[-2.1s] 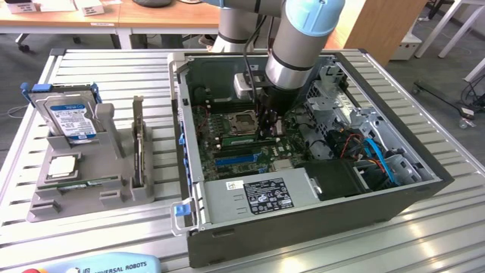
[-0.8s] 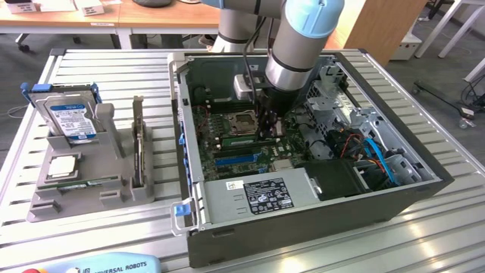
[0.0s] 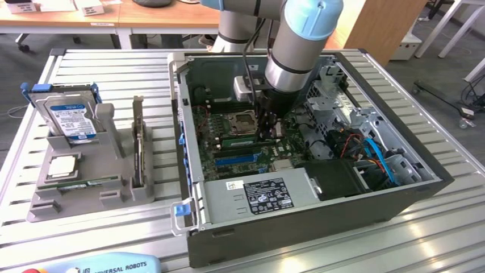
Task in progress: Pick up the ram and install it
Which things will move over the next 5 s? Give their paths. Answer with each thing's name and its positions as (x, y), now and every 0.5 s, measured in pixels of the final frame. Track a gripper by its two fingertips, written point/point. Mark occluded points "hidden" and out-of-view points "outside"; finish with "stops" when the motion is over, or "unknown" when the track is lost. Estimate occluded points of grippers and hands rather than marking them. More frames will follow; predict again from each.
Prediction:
gripper: (259, 138)/(259, 139) (259, 137)/(260, 141) (258, 135)/(261, 143) (259, 133)/(261, 141) (260, 130)/(262, 137) (261, 126)/(263, 133) (261, 123)/(264, 130) (262, 120)/(265, 127) stops

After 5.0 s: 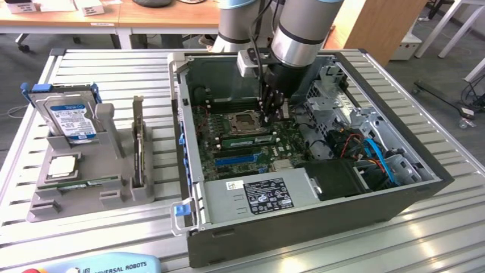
gripper: (263, 122)/(264, 126) (264, 123)/(264, 124) (264, 123)/(264, 124) (268, 123)/(268, 123) (275, 122)/(275, 122) (279, 122)/(279, 122) (279, 122)/(280, 122) (279, 124)/(279, 124) (278, 126)/(278, 126) (277, 128)/(277, 128) (277, 130)/(277, 130)

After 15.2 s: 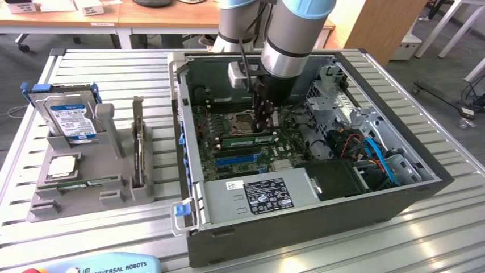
gripper: (256, 130)/(256, 130) (250, 131)/(250, 131) (246, 131)/(246, 131) (242, 131)/(242, 131) (242, 131)/(242, 131) (242, 132)/(242, 132) stops

